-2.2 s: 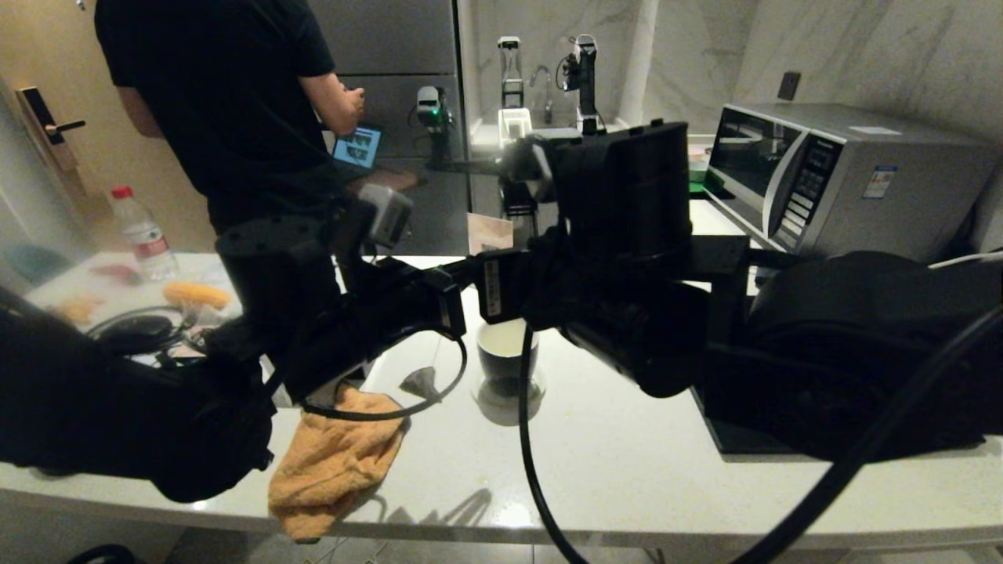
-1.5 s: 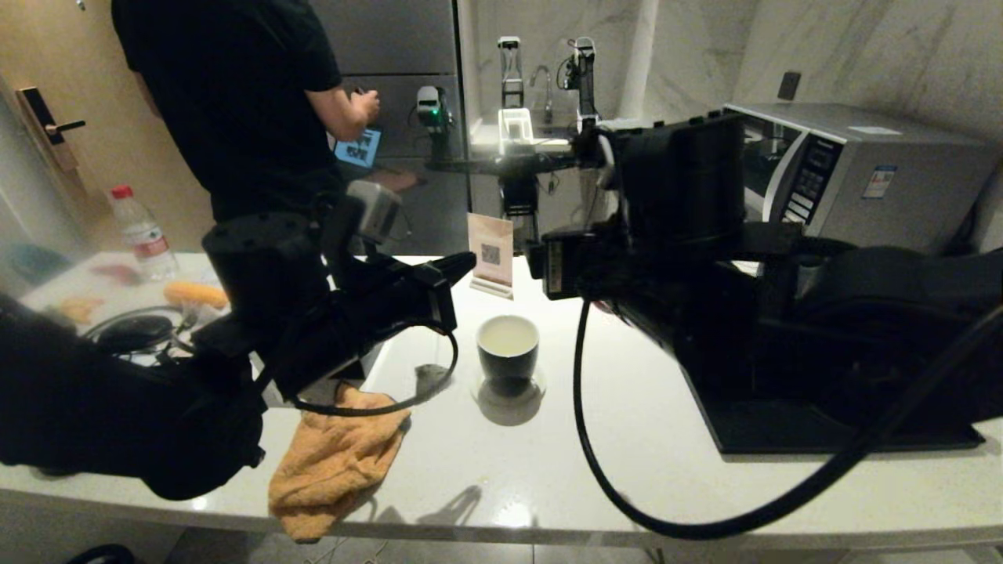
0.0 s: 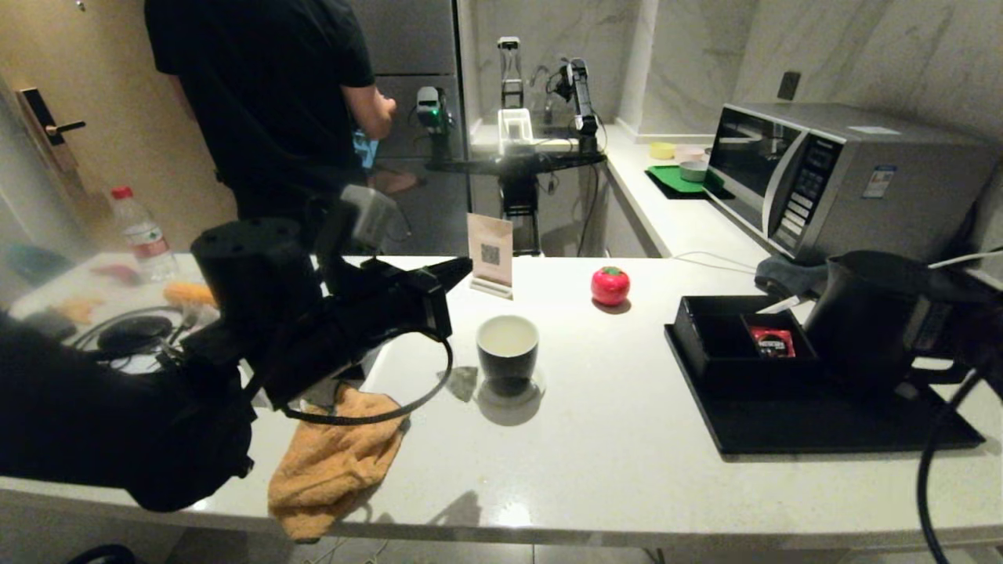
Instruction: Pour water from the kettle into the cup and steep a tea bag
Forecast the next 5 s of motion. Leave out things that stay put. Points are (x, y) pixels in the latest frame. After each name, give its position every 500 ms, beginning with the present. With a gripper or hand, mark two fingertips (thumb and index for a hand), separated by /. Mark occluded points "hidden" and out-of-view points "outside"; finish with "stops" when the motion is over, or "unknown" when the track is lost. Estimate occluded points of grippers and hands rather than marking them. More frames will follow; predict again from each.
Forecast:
pyramid tea bag: (461, 382) (455, 389) (449, 389) (441, 398) (448, 378) (465, 362) (483, 349) (505, 336) (503, 325) (505, 334) (512, 340)
robot's left gripper: (464, 260)/(466, 261) (458, 271)/(460, 272) (457, 274)/(458, 274) (458, 274)/(460, 274) (464, 275)/(466, 276) (480, 255)/(482, 256) (496, 247)/(498, 247) (511, 220)/(512, 221) (515, 224)/(516, 224) (526, 243)/(527, 244) (529, 254)/(530, 254)
robot's right gripper: (926, 268)/(929, 269) outside outside outside outside stops

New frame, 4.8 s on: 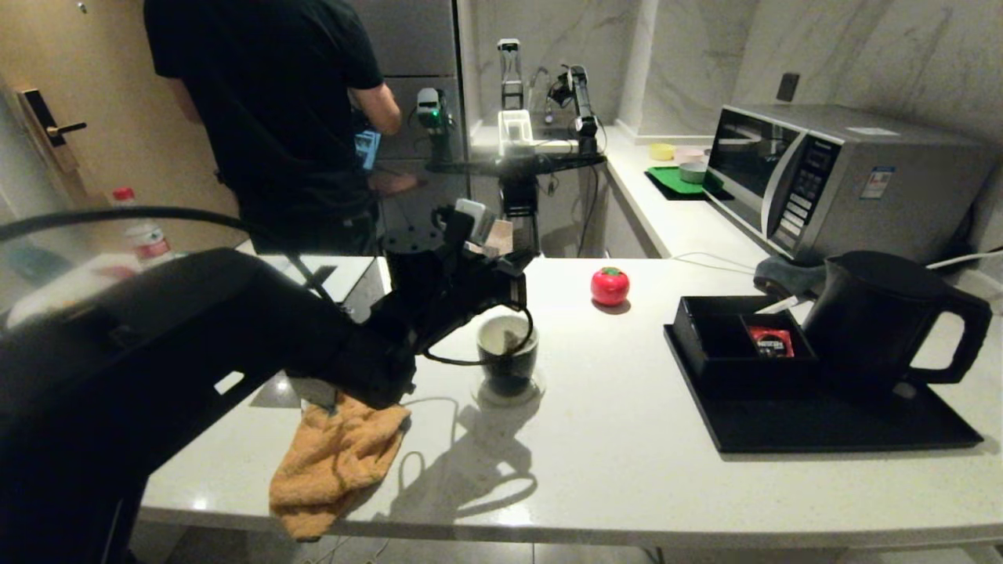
pyramid tea bag: (512, 340) (511, 340) (514, 342) (512, 347) (513, 343) (502, 328) (502, 317) (503, 312) (514, 315) (520, 324) (520, 335)
person's right hand: (389, 100)/(398, 105) (377, 98)/(389, 102) (343, 116)/(354, 121) (323, 141)/(333, 145) (315, 150)/(326, 156) (326, 166)/(340, 170) (327, 220)/(347, 224) (324, 248)/(348, 254) (323, 248)/(347, 254) (325, 248)/(348, 254) (347, 255)/(371, 261)
robot's left gripper: (527, 250)/(529, 250) (530, 259)/(531, 260) (534, 268)/(536, 269) (539, 282)/(541, 282) (533, 273)/(534, 273) (517, 241)/(518, 242) (507, 219)/(509, 220) (515, 219)/(517, 219) (520, 220)/(521, 220) (520, 227)/(521, 227) (524, 244)/(525, 245)

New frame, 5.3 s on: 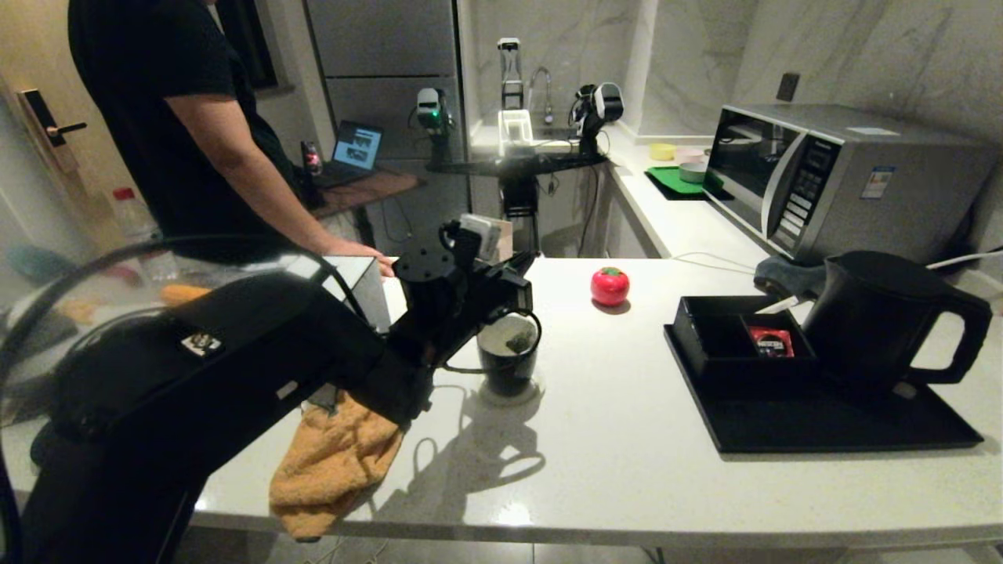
pyramid tea bag: (519, 342) (513, 348) hidden (520, 327) (520, 323) (518, 319) (516, 330) (514, 341) (512, 348) stops
person's right hand: (368, 262)/(393, 268) (370, 261)/(395, 267) (371, 260)/(396, 265) (348, 204)/(367, 205) (327, 159)/(338, 158) (324, 153)/(334, 154) (339, 137)/(350, 139) (355, 121)/(366, 123) (371, 114)/(384, 118) (383, 115)/(395, 121) (386, 111)/(397, 117)
robot's left gripper: (527, 252)/(529, 252) (527, 264)/(529, 265) (521, 288)/(522, 288) (522, 268)/(524, 268) (529, 223)/(531, 224) (529, 216)/(530, 216) (528, 218)/(530, 219) (527, 242)/(529, 242) (527, 282)/(529, 283) (523, 284)/(524, 285) (510, 261)/(512, 261)

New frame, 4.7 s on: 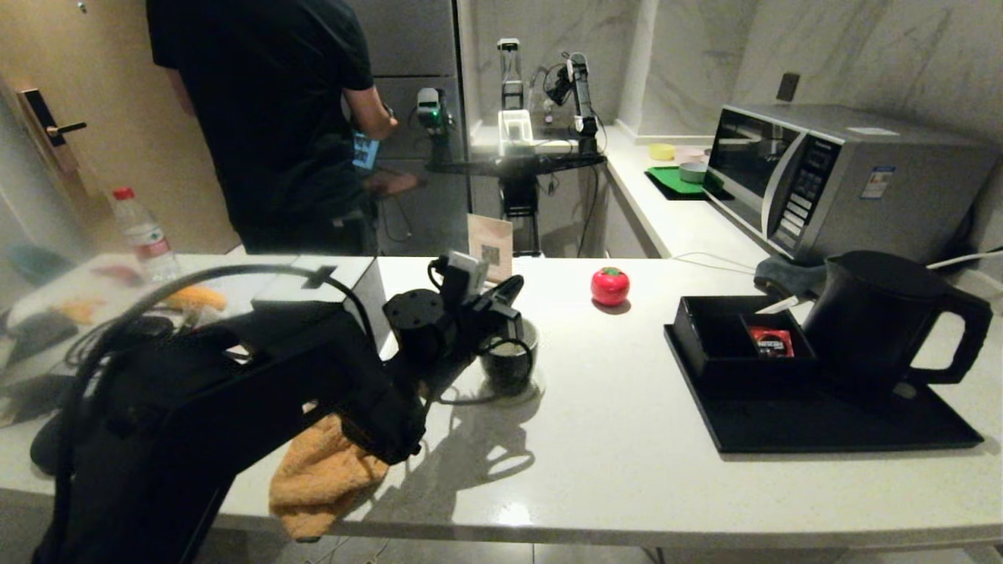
pyramid tea bag: (508, 352) (506, 345) (494, 335) (494, 335) (501, 338) (450, 307) (399, 276) (342, 248) (323, 252) (332, 255) (324, 262)
person's right hand: (386, 114)/(396, 121) (387, 110)/(398, 115) (386, 102)/(395, 105) (384, 97)/(393, 100) (384, 96)/(393, 100) (382, 94)/(391, 99) (381, 93)/(389, 97) (378, 91)/(386, 92) (376, 92)/(387, 96) (381, 99)/(392, 103) (386, 99)/(393, 103)
robot's left gripper: (516, 276)/(517, 277) (508, 252)/(510, 252) (504, 232)/(506, 232) (506, 231)/(507, 231) (508, 244)/(510, 244) (488, 226)/(490, 226) (423, 182)/(424, 182) (342, 130)/(344, 130) (307, 147)/(308, 147) (310, 156)/(312, 156) (306, 179)/(307, 178)

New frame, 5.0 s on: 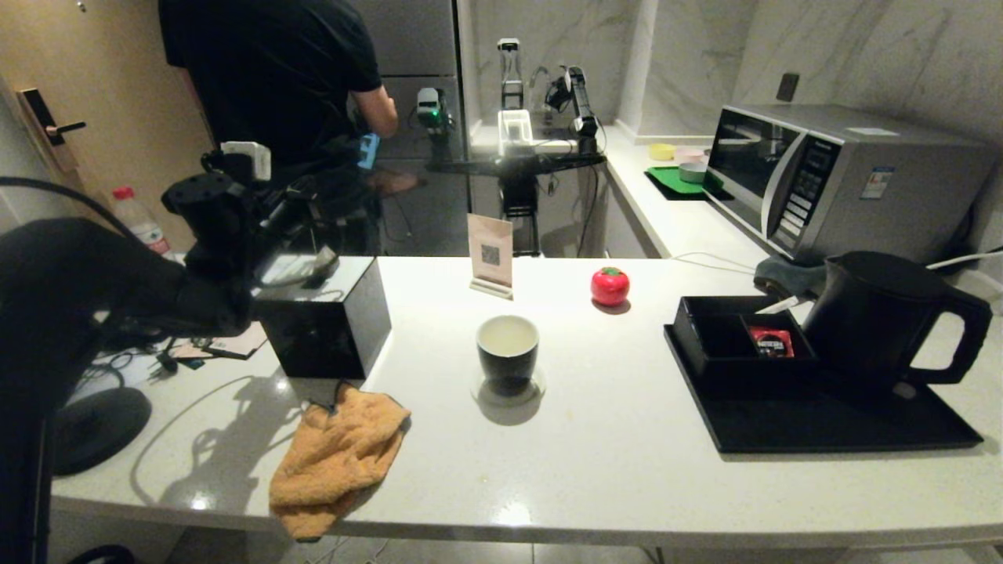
pyramid tea bag: (324, 262) (326, 262) (315, 255) (308, 264) (312, 268) (312, 271) stops
person's right hand: (386, 99)/(393, 103) (386, 100)/(393, 106) (375, 91)/(384, 91) (365, 105)/(374, 108) (359, 127)/(368, 132) (370, 130)/(379, 136) (381, 134)/(391, 139) (391, 136)/(401, 143) (397, 137)/(406, 143) stops
robot's left gripper: (306, 179)/(307, 178) (302, 172)/(303, 172) (299, 164)/(301, 164) (302, 170)/(304, 170) (305, 176)/(307, 177) (326, 190)/(327, 190) (311, 186)/(312, 187) (300, 202)/(301, 202) (262, 199)/(264, 200) (254, 196)/(256, 196) (274, 202)/(276, 202)

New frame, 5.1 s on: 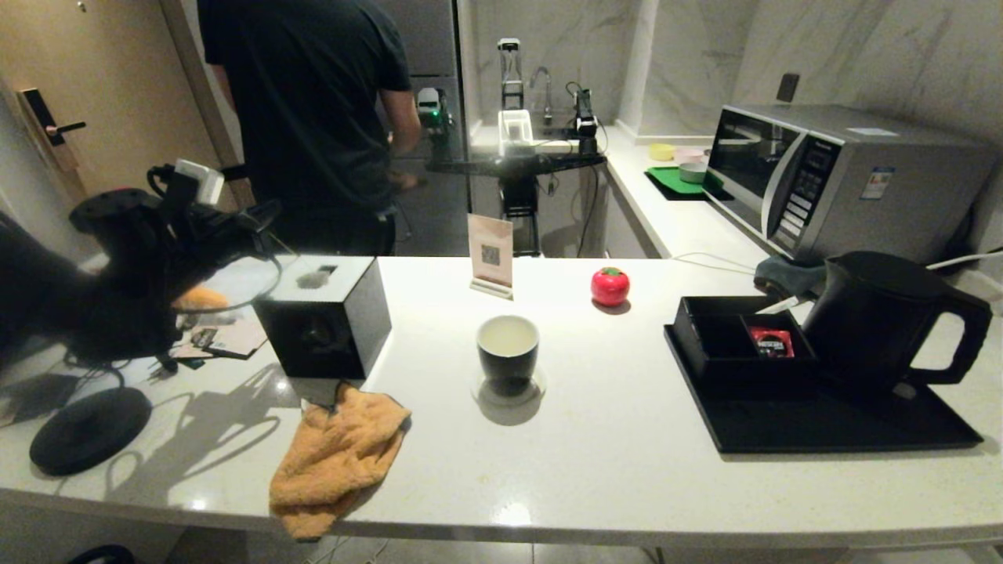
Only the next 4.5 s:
pyramid tea bag: (310, 279) (312, 277) (297, 273) (284, 271) (255, 263) (280, 253) (266, 263) (289, 260) (319, 260) (321, 268)
person's right hand: (404, 139)/(414, 146) (404, 139)/(414, 146) (404, 139)/(414, 146) (399, 139)/(408, 146) (387, 138)/(395, 147) (373, 135)/(383, 140) (381, 122)/(392, 125) (381, 138)/(398, 136) (381, 136)/(396, 133) (375, 110)/(384, 113)
robot's left gripper: (275, 202)/(277, 203) (264, 208)/(265, 209) (238, 204)/(239, 204) (238, 193)/(240, 193) (238, 170)/(240, 171) (255, 161)/(256, 161) (280, 172)/(281, 173) (296, 164)/(298, 165) (312, 168)/(313, 168) (330, 180)/(331, 181)

